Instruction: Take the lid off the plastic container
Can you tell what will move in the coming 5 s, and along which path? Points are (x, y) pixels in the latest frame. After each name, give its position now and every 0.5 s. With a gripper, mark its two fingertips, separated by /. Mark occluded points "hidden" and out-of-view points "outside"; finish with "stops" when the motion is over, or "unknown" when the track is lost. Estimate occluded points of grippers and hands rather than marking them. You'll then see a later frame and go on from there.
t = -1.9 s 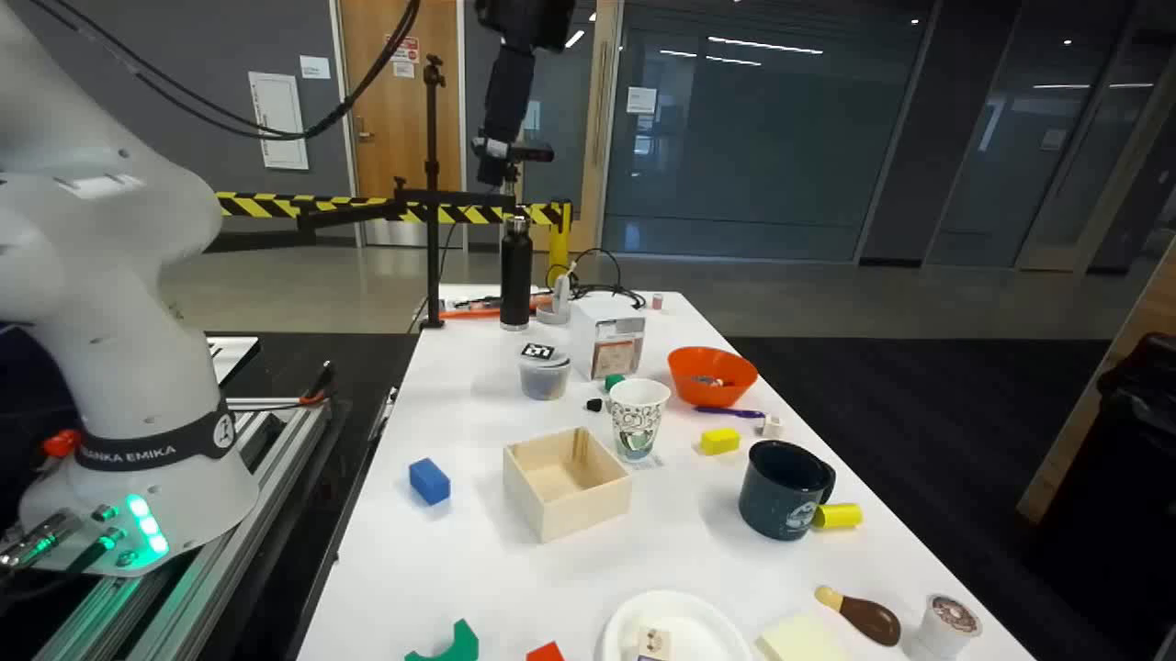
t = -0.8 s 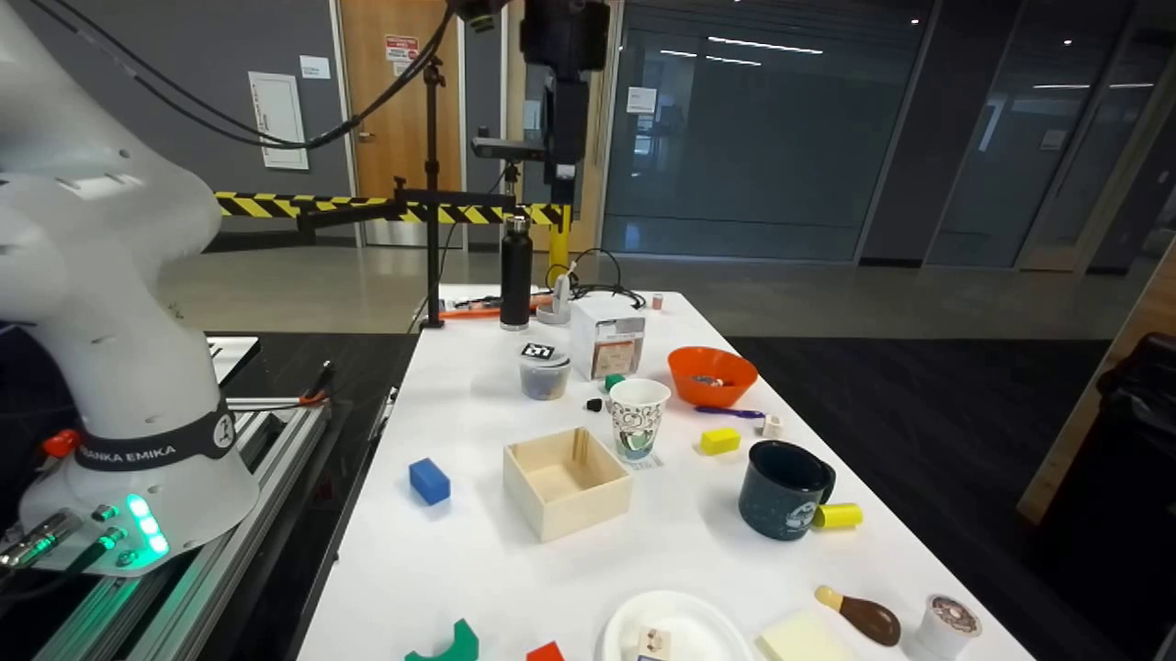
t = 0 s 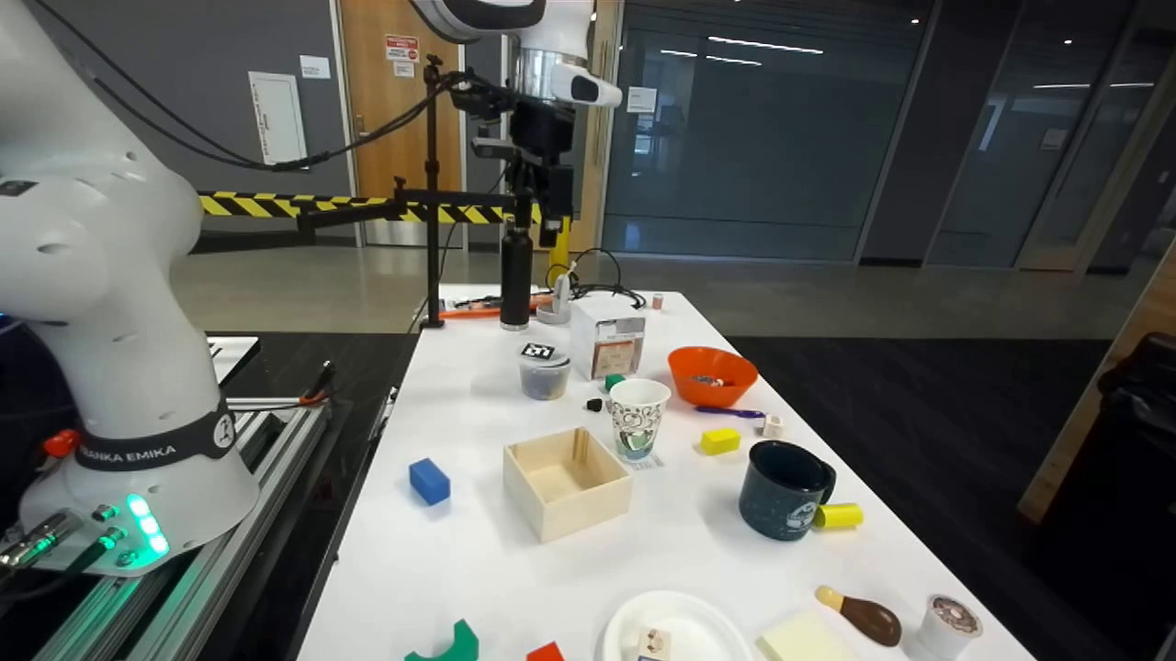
gripper: (548, 246)/(526, 230) (558, 254)/(538, 237) (562, 287)/(548, 268) (557, 318)/(542, 297) (562, 339)/(548, 317) (553, 353)/(539, 331) (550, 357)/(536, 335) (554, 367)/(545, 342) (557, 379)/(550, 353) (554, 383)/(547, 357) (553, 383)/(547, 363)

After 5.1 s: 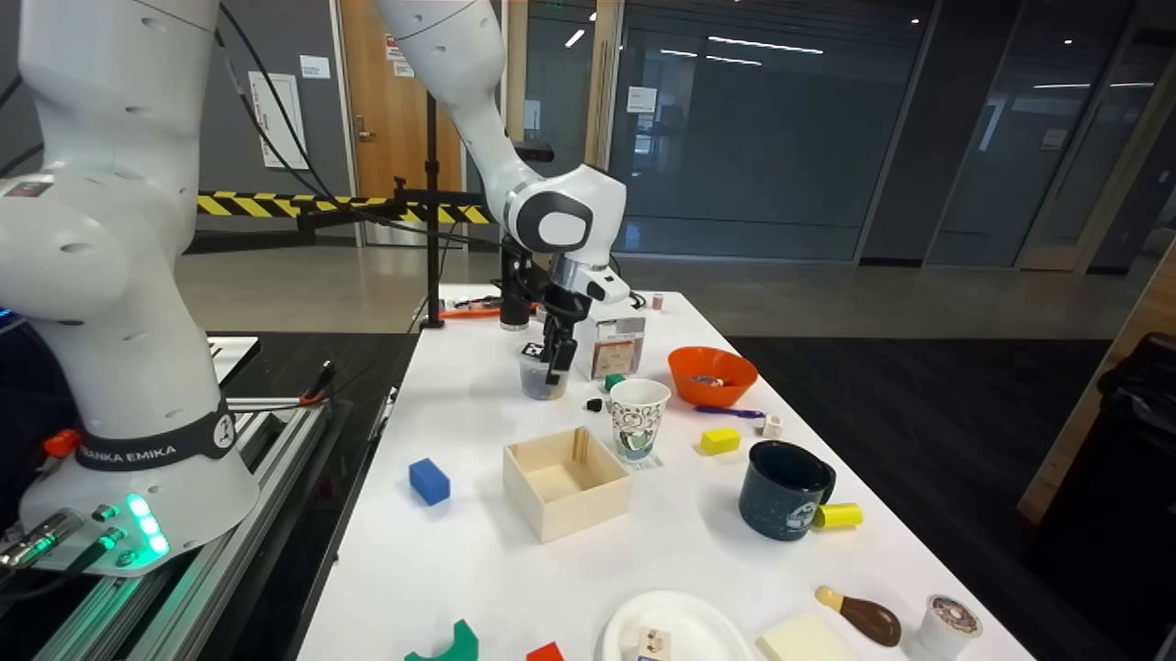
gripper: (552, 383)/(548, 364) (553, 376)/(552, 371) (555, 370)/(554, 368) (559, 357)/(558, 355) (554, 358)/(553, 357) (543, 360)/(542, 358) (541, 362)/(538, 357) (542, 360)/(540, 356) (554, 362)/(545, 346) stops

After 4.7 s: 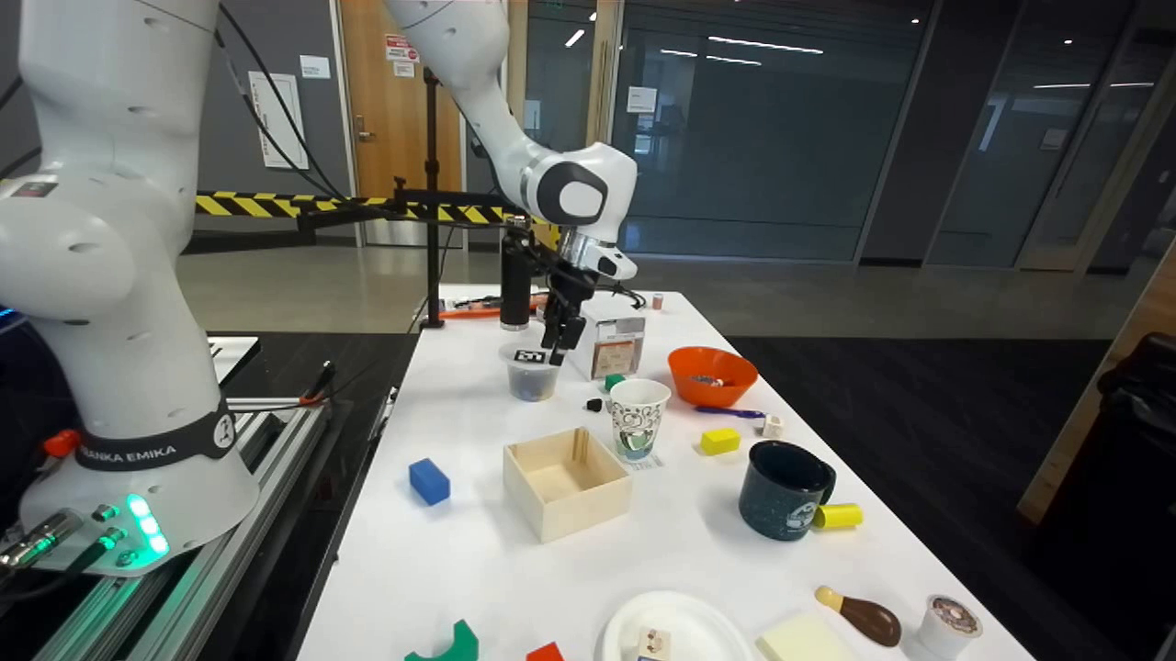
clear lid with black-and-white marker: (531, 354) (531, 354) (531, 354) (534, 353) (543, 348) (552, 344) (557, 353) (552, 369) (550, 383) stops
gripper: (556, 365)/(548, 349) (553, 366)/(547, 355) (548, 370)/(543, 360) (544, 369)/(544, 367) (546, 365)/(545, 364) (562, 351)/(562, 350) (575, 363)/(575, 361) (555, 384)/(555, 382) (548, 399)/(549, 397) (549, 409)/(550, 408) (543, 399)/(544, 397)

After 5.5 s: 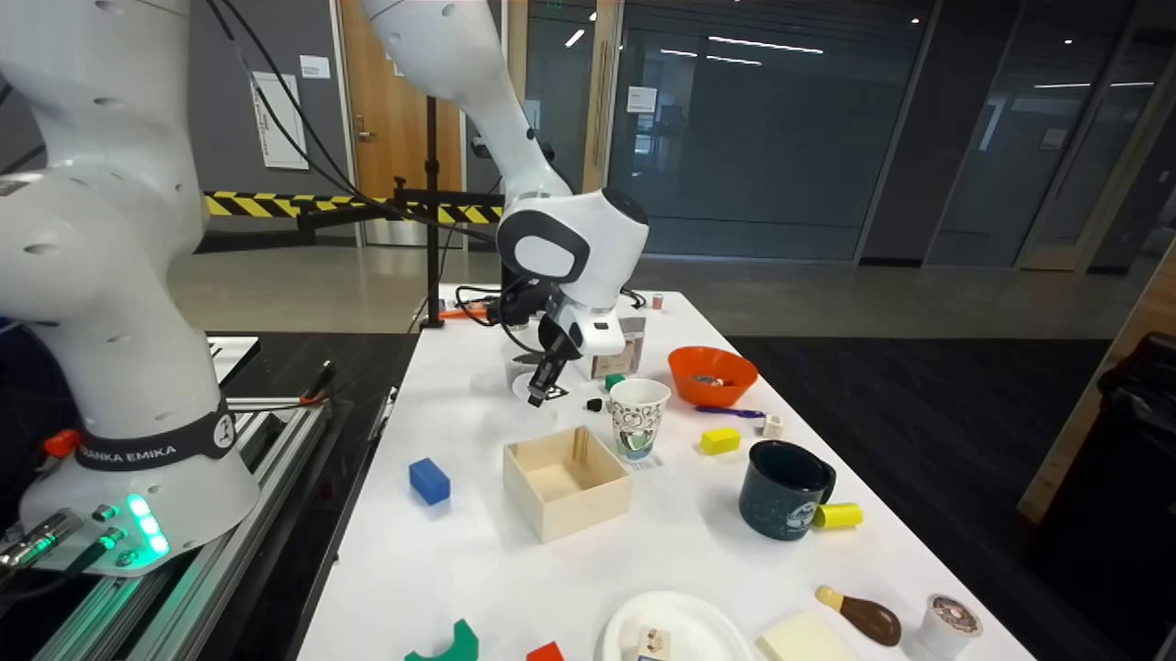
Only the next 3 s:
clear lid with black-and-white marker: (542, 389) (533, 405) (533, 408) (531, 421) stops
gripper: (535, 405)/(536, 403) (528, 416)/(529, 414) (527, 417)/(528, 415) (524, 422)/(535, 407) (554, 390)/(569, 364) (578, 363)/(590, 337) (555, 357)/(555, 326)

